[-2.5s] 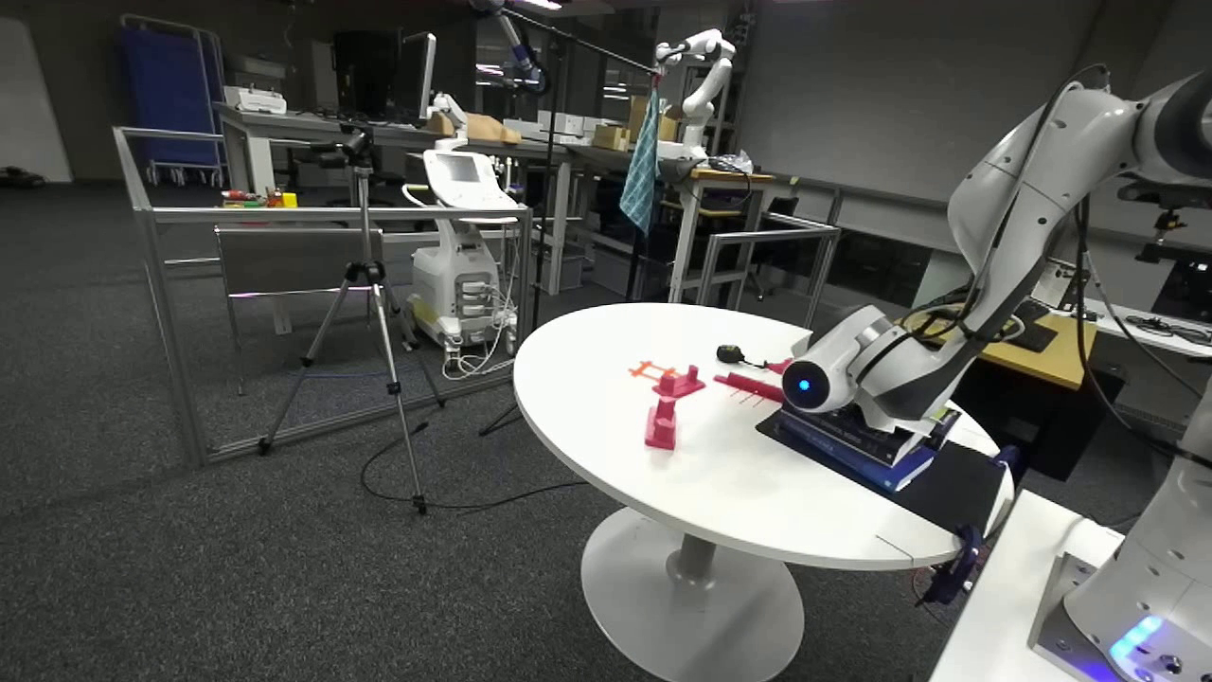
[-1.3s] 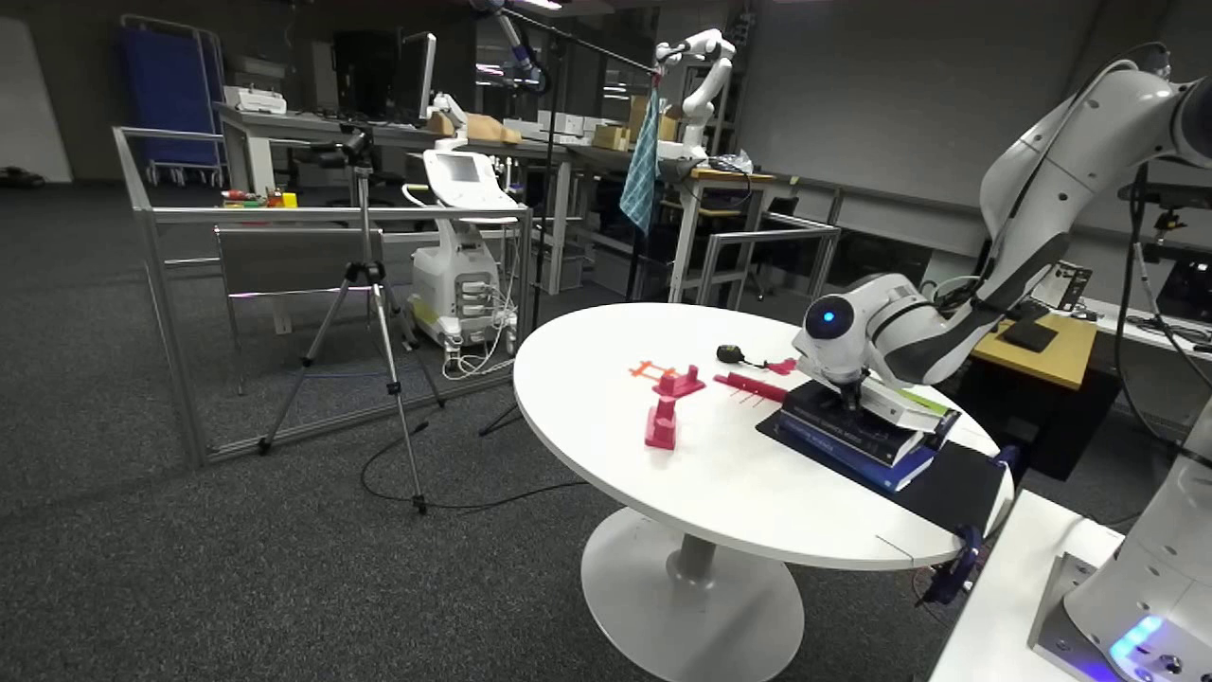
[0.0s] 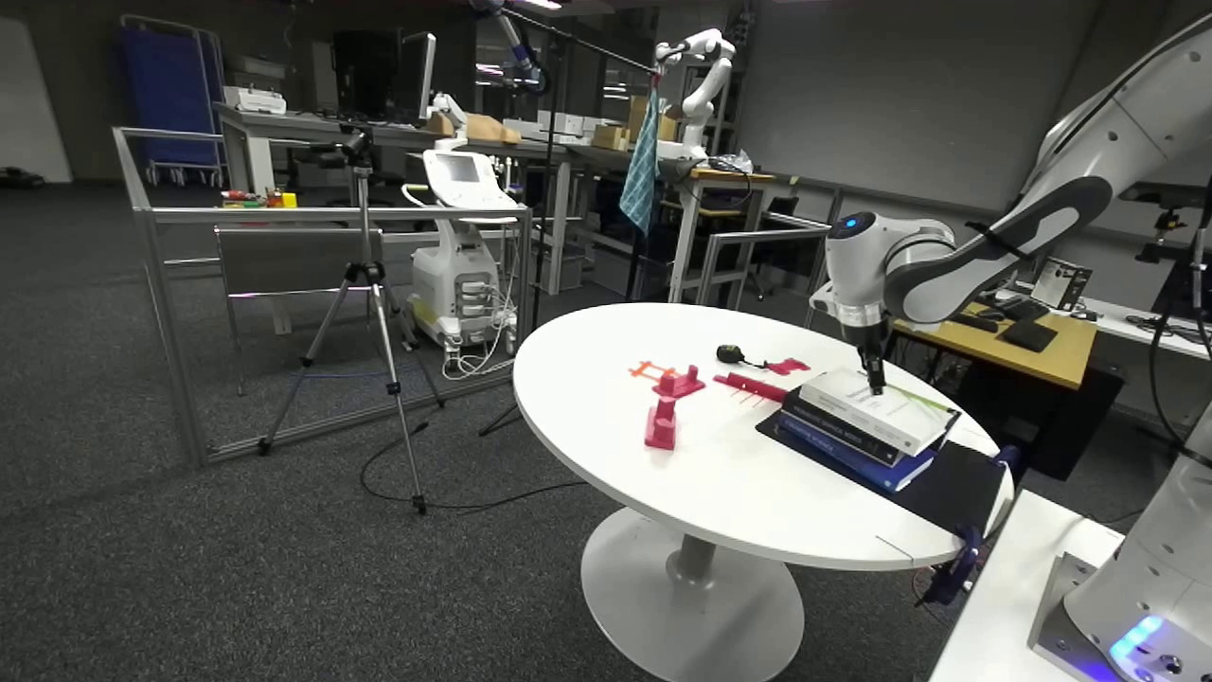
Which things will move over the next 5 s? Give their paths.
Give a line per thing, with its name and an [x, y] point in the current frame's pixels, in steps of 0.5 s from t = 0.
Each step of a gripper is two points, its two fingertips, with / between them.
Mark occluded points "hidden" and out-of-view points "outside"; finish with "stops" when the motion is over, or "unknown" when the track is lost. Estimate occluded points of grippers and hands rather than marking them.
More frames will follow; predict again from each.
gripper: [866, 361]/[876, 393] [868, 365]/[876, 395] [901, 347]/[895, 372] [941, 318]/[918, 340] [974, 312]/[940, 332] [979, 313]/[944, 333] [979, 313]/[944, 333] [979, 313]/[944, 333] [979, 313]/[944, 333] [980, 314]/[946, 335] [975, 361]/[946, 386]

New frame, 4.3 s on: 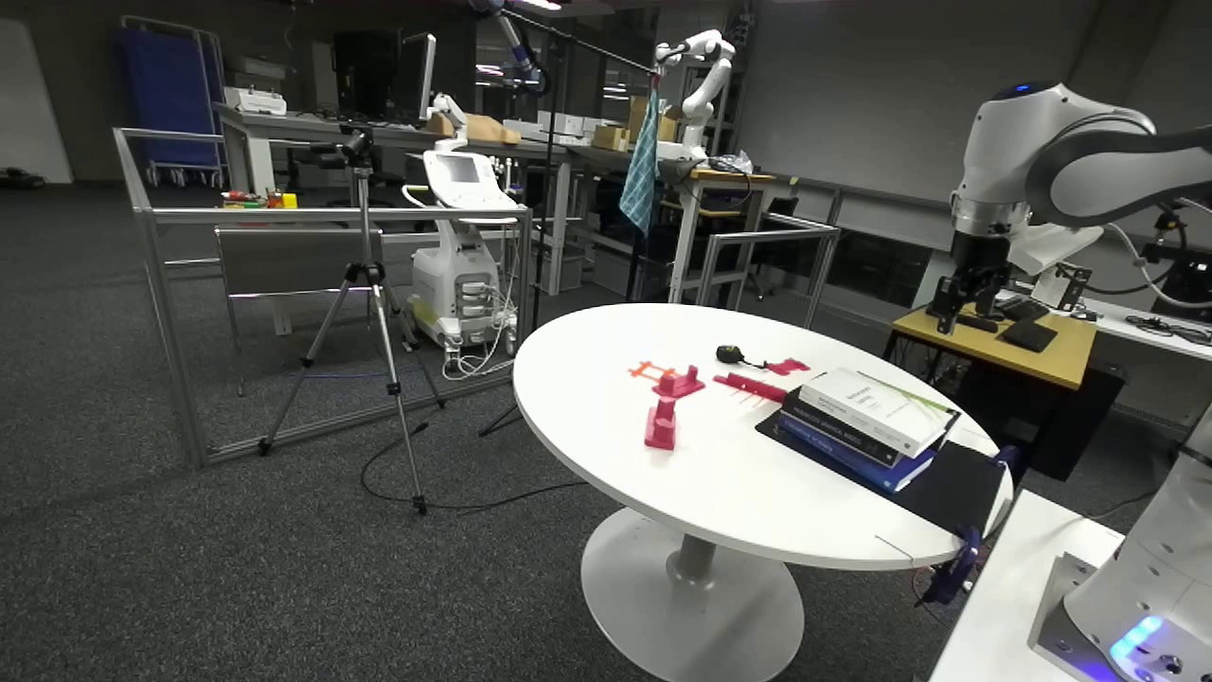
gripper: [979, 313]/[944, 333] [980, 338]/[949, 364] [979, 397]/[947, 416] [945, 407]/[920, 426] [940, 415]/[918, 435] [946, 413]/[924, 434] [964, 420]/[944, 445] [987, 433]/[968, 458] [985, 445]/[962, 468] [957, 440]/[930, 458] [937, 434]/[910, 452]

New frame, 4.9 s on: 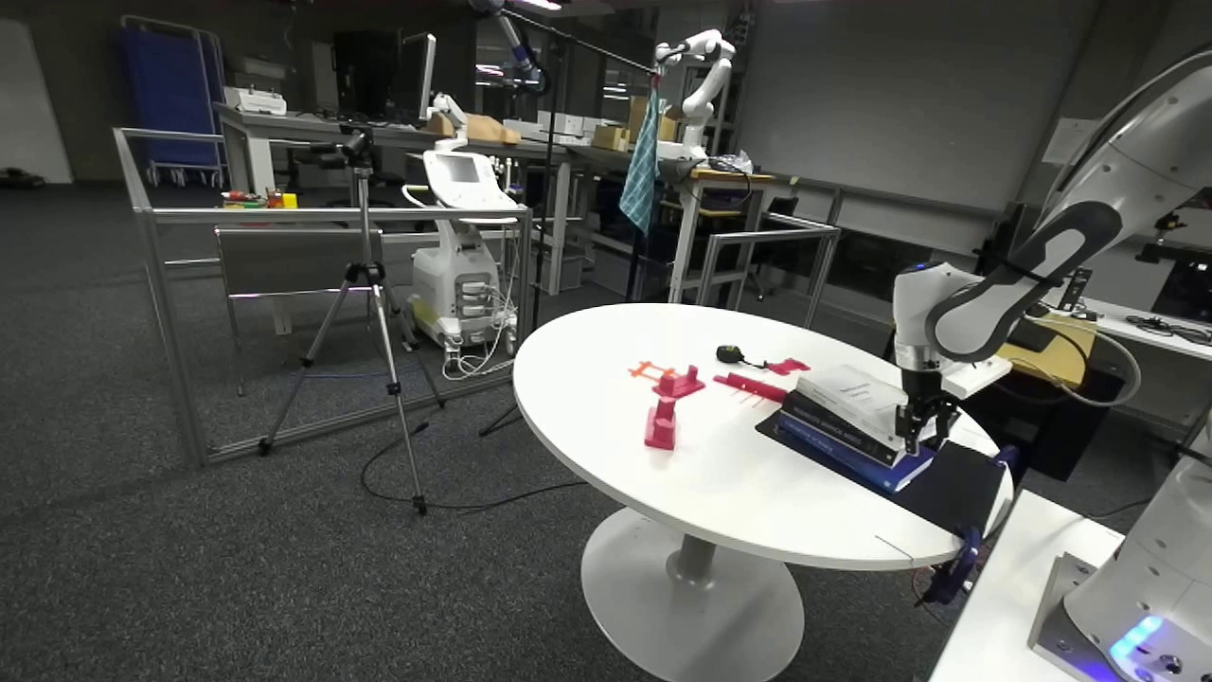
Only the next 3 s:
gripper: [940, 436]/[913, 453] [925, 426]/[901, 445] [919, 418]/[904, 443] [916, 409]/[903, 436] [928, 361]/[904, 378] [947, 320]/[916, 332] [976, 298]/[942, 312]

